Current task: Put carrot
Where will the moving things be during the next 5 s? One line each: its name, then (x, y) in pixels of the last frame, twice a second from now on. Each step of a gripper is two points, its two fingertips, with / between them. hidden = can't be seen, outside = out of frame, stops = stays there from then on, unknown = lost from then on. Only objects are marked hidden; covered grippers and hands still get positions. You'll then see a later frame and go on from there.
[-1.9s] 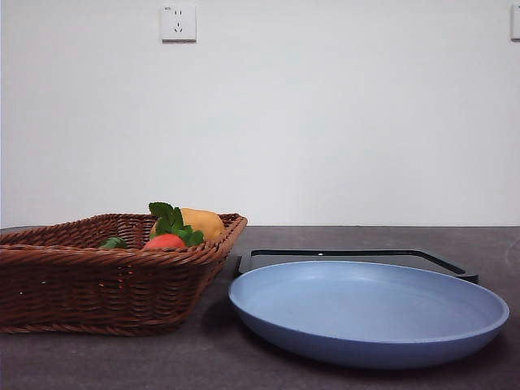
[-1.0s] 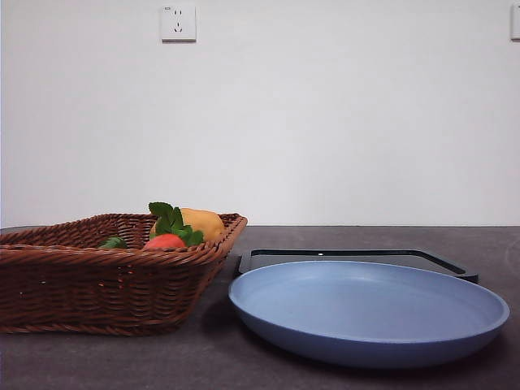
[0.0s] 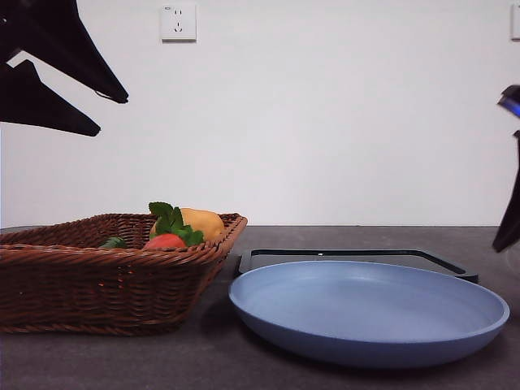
blue plate: (369, 312) (369, 311) (385, 267) (390, 229) (392, 216) (392, 216) (392, 219) (392, 230) (392, 202) (346, 239) (351, 253)
carrot with green leaves: (148, 253) (148, 253) (148, 253) (148, 253) (148, 253) (141, 181) (315, 67) (361, 179) (412, 178) (353, 226) (358, 241)
left gripper: (127, 100)/(98, 132) (126, 101)/(96, 136) (135, 130)/(90, 158) (168, 226)/(121, 233) (158, 269)/(136, 262) (164, 193)/(140, 181) (342, 68)/(305, 73) (379, 154)/(340, 157) (353, 18)/(314, 52) outside outside
right gripper: (496, 249)/(518, 256) (469, 303)/(496, 309) (491, 269)/(499, 277) (499, 232)/(507, 242) (501, 219)/(509, 229) (501, 219)/(509, 229) (503, 223)/(511, 233) (505, 223)/(513, 232) (492, 191)/(500, 199) (415, 226)/(424, 226) (407, 233)/(438, 244)

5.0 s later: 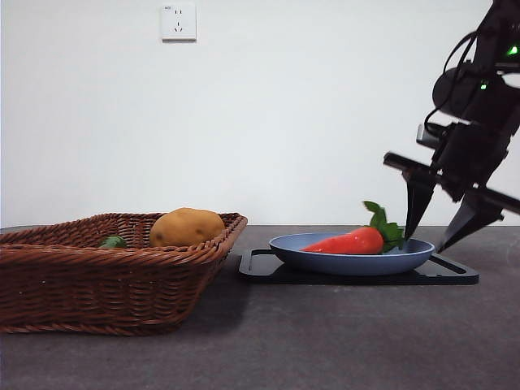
right gripper: (406, 240)/(439, 251) (423, 73)/(428, 72) (443, 47)/(448, 50) (477, 105)/(482, 111) (476, 102)/(481, 108) (476, 102)/(481, 108) (476, 102)/(481, 108) (476, 102)/(481, 108) outside outside outside

